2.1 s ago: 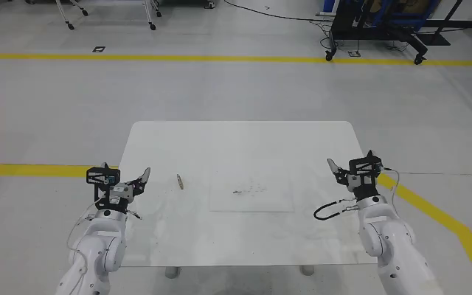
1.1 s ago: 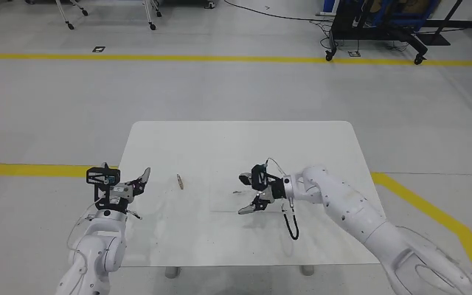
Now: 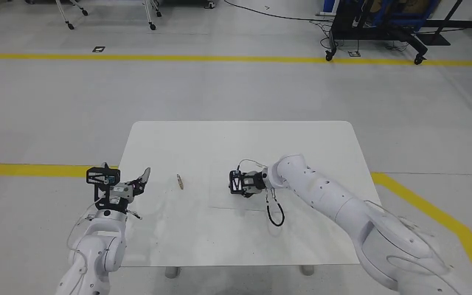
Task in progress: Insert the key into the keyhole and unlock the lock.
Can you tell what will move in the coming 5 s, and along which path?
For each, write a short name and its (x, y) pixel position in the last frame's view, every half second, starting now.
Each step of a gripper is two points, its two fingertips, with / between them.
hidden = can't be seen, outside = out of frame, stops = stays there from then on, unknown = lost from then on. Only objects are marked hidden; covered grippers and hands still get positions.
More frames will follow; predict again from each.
small silver key: hidden hidden hidden hidden hidden hidden (247, 162) (251, 153) (234, 153) (227, 152) (223, 153)
robot's left gripper: (107, 164)/(154, 170) (107, 164)/(154, 170) (128, 163)/(172, 175) (193, 155)/(225, 177) (193, 157)/(222, 178) (195, 148)/(227, 167) (188, 146)/(218, 161) (189, 153)/(207, 168) (202, 152)/(173, 140) (217, 160)/(214, 163) (218, 158)/(216, 160)
robot's right gripper: (231, 191)/(231, 190) (228, 183)/(228, 183) (229, 183)/(229, 183) (229, 183)/(229, 183) (228, 182)/(228, 181) (243, 164)/(243, 164) (245, 159)/(245, 158) (251, 147)/(251, 147) (236, 143)/(236, 143) (228, 141)/(228, 141) (221, 144)/(221, 144)

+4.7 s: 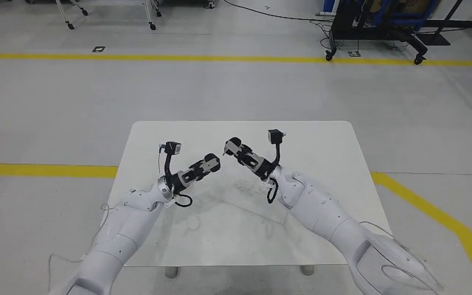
small silver key: (225, 152) (222, 153) (219, 154) (216, 155) (215, 153) (215, 151) (221, 168) (226, 180) (226, 181) (226, 181) (234, 173)
robot's left gripper: (218, 159)/(216, 161) (217, 156)/(214, 158) (216, 157)/(215, 158) (215, 157)/(215, 158) (213, 156)/(212, 156) (212, 155)/(212, 155) (220, 173)/(221, 173) (225, 185)/(226, 185) (225, 184)/(225, 184) (223, 180)/(223, 180) (205, 160)/(210, 169)
robot's right gripper: (226, 142)/(226, 142) (217, 146)/(217, 146) (216, 147)/(216, 147) (215, 147)/(215, 147) (215, 149)/(219, 144) (219, 154)/(225, 145) (235, 176)/(236, 162) (229, 179)/(228, 176) (228, 179)/(228, 179) (228, 183)/(228, 183) (245, 164)/(245, 164)

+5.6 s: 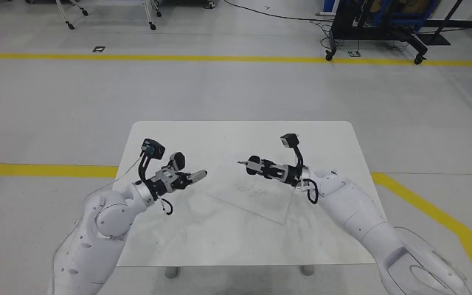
brass padlock: hidden (180, 181) (180, 181) (180, 181) (180, 181) (180, 181) (183, 181) (187, 180) (187, 180) (188, 178) (198, 171)
robot's left gripper: (184, 158)/(207, 176) (163, 175)/(197, 188) (173, 179)/(192, 184) (174, 178)/(187, 182) (179, 177)/(185, 178) (181, 180)/(182, 181) (186, 179)/(186, 179) (186, 178)/(187, 178) (186, 176)/(189, 177) (184, 176)/(185, 177) (195, 166)/(195, 166)

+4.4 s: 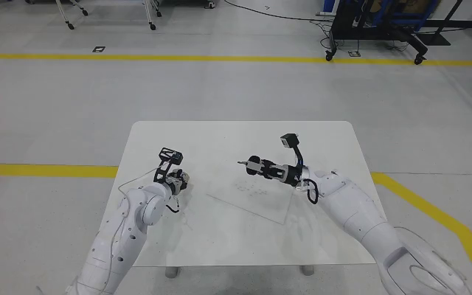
small silver key: (243, 162) (243, 162) (237, 157) (232, 153) (229, 146) (225, 144) (221, 160) hidden hidden hidden hidden
brass padlock: (186, 179) (196, 172) (202, 163) (204, 159) (208, 163) (212, 169) (213, 173) stops
robot's left gripper: (184, 176)/(185, 176) (190, 171)/(191, 171) (200, 162)/(200, 162) (208, 152)/(208, 152) (212, 161)/(212, 161) (215, 161)/(215, 160) (218, 170)/(218, 170) (217, 169)/(217, 169) (218, 171)/(218, 171) stops
robot's right gripper: (246, 164)/(246, 164) (246, 164)/(246, 164) (244, 162)/(244, 162) (234, 153)/(234, 153) (229, 147)/(229, 147) (232, 144)/(232, 144) (219, 161)/(219, 161) (226, 179)/(226, 179) (225, 179)/(225, 179) (221, 180)/(221, 179) (221, 179)/(221, 179)

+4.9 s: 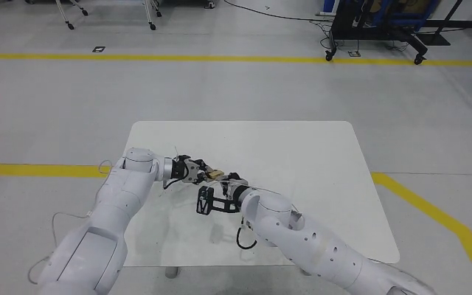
brass padlock: (214, 174) (218, 175) (222, 177) (225, 178) (224, 181) (222, 183) (220, 185) (219, 186) (212, 186) (210, 184) (214, 186)
robot's left gripper: (218, 173)/(219, 173) (219, 174)/(219, 174) (218, 173)/(219, 173) (231, 178)/(231, 177) (230, 178)/(230, 178) (228, 183)/(228, 182) (227, 185)/(227, 184) (227, 185)/(227, 185) (225, 186)/(225, 186) (220, 183)/(220, 182) (222, 184)/(222, 184)
robot's right gripper: (221, 179)/(221, 179) (219, 179)/(219, 179) (218, 176)/(218, 175) (226, 185)/(226, 185) (233, 172)/(234, 171) (230, 186)/(230, 185) (230, 185)/(230, 184) (225, 193)/(225, 192) (227, 191)/(227, 190) (218, 190)/(218, 189) (212, 192)/(212, 192)

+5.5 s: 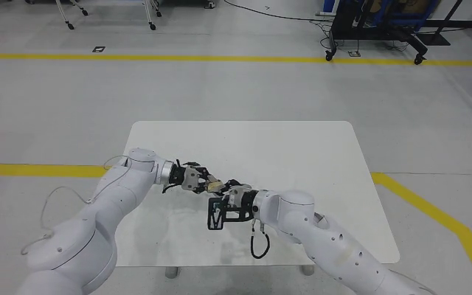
small silver key: hidden hidden (221, 182) (221, 177) (221, 172) (217, 174) (215, 173) (215, 168) (215, 163) stops
brass padlock: (215, 186) (215, 184) (216, 181) (216, 172) (216, 167) (215, 169) (213, 167) (211, 161) (210, 156) stops
robot's left gripper: (222, 185)/(222, 184) (223, 185)/(223, 184) (222, 181)/(222, 180) (220, 166)/(220, 166) (220, 163)/(220, 163) (221, 167)/(221, 167) (214, 152)/(214, 152) stops
robot's right gripper: (214, 191)/(214, 190) (216, 187)/(216, 187) (213, 200)/(219, 165) (220, 198)/(238, 156) (221, 185)/(221, 184) (221, 174)/(221, 174) (224, 161)/(227, 157) (216, 181)/(231, 155) (212, 174)/(219, 161) (213, 170)/(217, 162) (216, 163)/(216, 163)

